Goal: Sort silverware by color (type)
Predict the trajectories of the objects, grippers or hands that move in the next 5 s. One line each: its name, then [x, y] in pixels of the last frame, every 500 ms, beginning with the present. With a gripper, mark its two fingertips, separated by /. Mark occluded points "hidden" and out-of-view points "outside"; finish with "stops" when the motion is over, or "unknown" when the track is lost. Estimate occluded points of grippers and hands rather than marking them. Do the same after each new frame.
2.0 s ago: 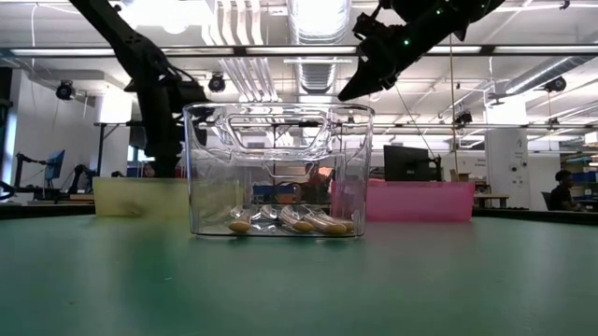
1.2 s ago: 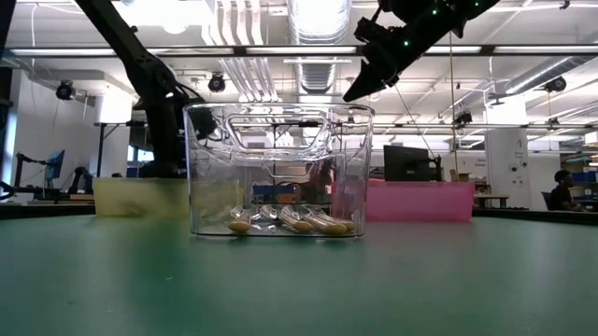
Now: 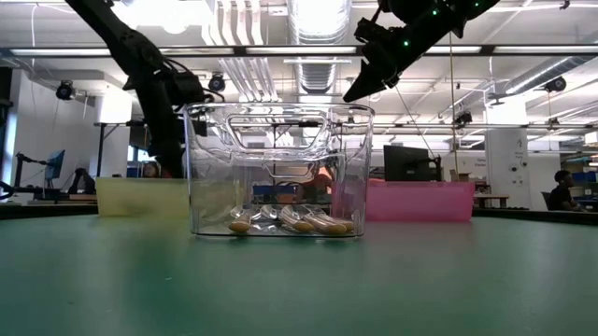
robot's left gripper: [180, 181]/[180, 181] [183, 179]/[183, 179] [173, 193]/[173, 193] [175, 194]/[175, 194] [174, 200]/[174, 200] [173, 202]/[173, 202] [175, 204]/[175, 204] [178, 205]/[178, 205] [177, 206]/[177, 206] [182, 203]/[182, 203] [175, 205]/[175, 205]

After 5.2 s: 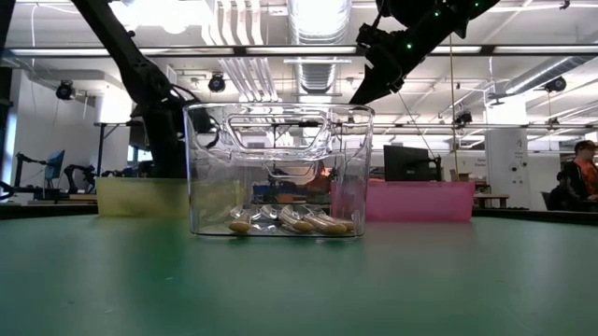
robot's left gripper: [179, 207]/[179, 207] [187, 206]/[187, 206] [192, 203]/[192, 203] [199, 207]/[199, 207] [198, 201]/[198, 201] [181, 189]/[181, 189] [172, 199]/[172, 199] [174, 198]/[174, 198] [171, 205]/[171, 205] [175, 206]/[175, 206] [185, 190]/[185, 190]

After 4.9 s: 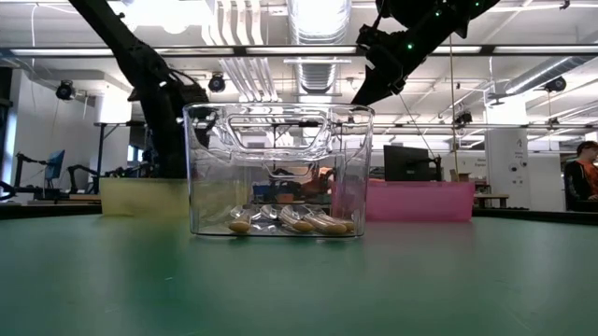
robot's left gripper: [181, 196]/[181, 196] [213, 143]/[213, 143] [213, 87]/[213, 87] [185, 69]/[185, 69] [171, 76]/[171, 76] [149, 82]/[149, 82] [132, 74]/[132, 74] [135, 74]/[135, 74] [137, 86]/[137, 86] [138, 91]/[138, 91] [138, 92]/[138, 92]
robot's right gripper: [350, 108]/[351, 109] [345, 103]/[346, 103] [342, 90]/[342, 91] [374, 70]/[373, 73] [414, 59]/[412, 62] [445, 67]/[442, 71] [468, 75]/[464, 78] [466, 100]/[462, 103] stops

